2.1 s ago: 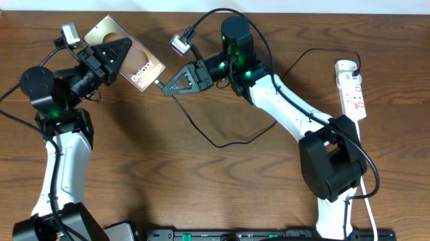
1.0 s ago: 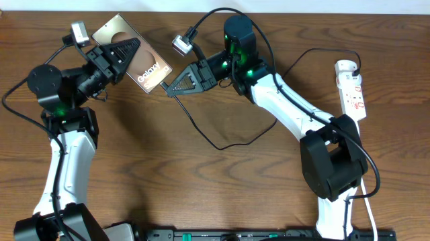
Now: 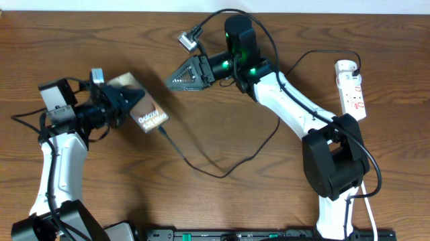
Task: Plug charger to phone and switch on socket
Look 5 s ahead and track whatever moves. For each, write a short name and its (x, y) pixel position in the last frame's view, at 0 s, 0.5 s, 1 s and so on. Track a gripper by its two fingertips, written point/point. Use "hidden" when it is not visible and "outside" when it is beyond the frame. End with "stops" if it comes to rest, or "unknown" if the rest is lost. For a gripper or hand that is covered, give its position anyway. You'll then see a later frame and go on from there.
Galaxy phone: (138, 102) (143, 124) (149, 145) (155, 150) (160, 148) (162, 149) stops
black charger cable: (274, 133) (281, 138) (287, 144) (291, 145) (295, 145) (298, 145) (300, 145) stops
robot's left gripper: (142, 96)/(142, 95) (140, 119)/(140, 118) (151, 141)/(152, 140) (159, 142)/(160, 141) (160, 143)/(165, 136) (158, 149)/(167, 135) (155, 155)/(164, 136) (153, 159)/(161, 138) (150, 164)/(158, 141) (142, 167)/(151, 144) (121, 154)/(140, 136)
robot's right gripper: (169, 83)/(173, 88) (196, 106)/(220, 111) (208, 111)/(234, 112) (209, 113)/(236, 114) (210, 114)/(236, 115) stops

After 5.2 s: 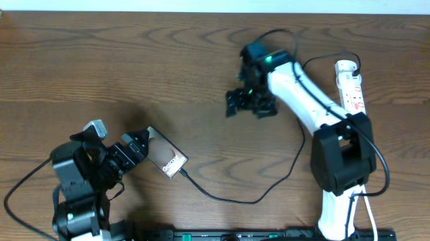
robot's left gripper: (126, 145)/(147, 131) (132, 142)/(152, 131) (128, 115)/(150, 103) (137, 86)/(167, 78) (134, 84)/(166, 76) (134, 86)/(166, 78) (134, 87)/(166, 78) (130, 89)/(163, 80) (130, 90)/(163, 81) stops
robot's right gripper: (229, 115)/(257, 116) (326, 27)/(364, 40) (408, 23)/outside (403, 37)/outside (376, 57)/(404, 71) (362, 72)/(388, 83) (353, 75)/(377, 85) (341, 81)/(360, 90) (337, 80)/(358, 88) stops

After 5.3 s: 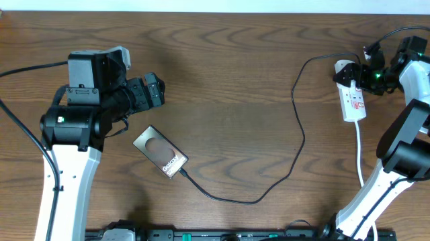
robot's right gripper: (334, 79)/(356, 85) (333, 79)/(356, 86) (333, 77)/(356, 86) (334, 76)/(357, 86) (335, 78)/(359, 88) (334, 77)/(357, 87) (333, 78)/(356, 88) (333, 77)/(356, 88) (370, 59)/(399, 75) (397, 52)/outside (397, 52)/outside

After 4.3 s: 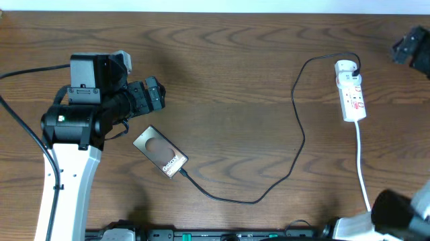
robot's left gripper: (130, 99)/(164, 89) (130, 99)/(164, 89) (130, 99)/(164, 89) (128, 109)/(162, 99) (118, 133)/(155, 131) (124, 124)/(158, 130) (111, 129)/(144, 129) (114, 147)/(144, 139) (114, 151)/(144, 143) stops

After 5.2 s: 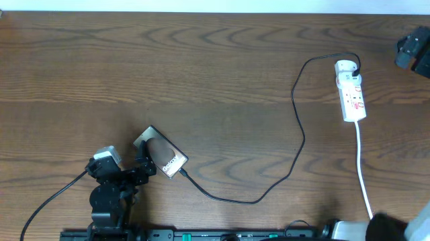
robot's right gripper: (399, 41)/outside (369, 48)/(423, 46) (331, 102)/(376, 95) (316, 129)/(356, 123) (306, 137)/(341, 135) stops

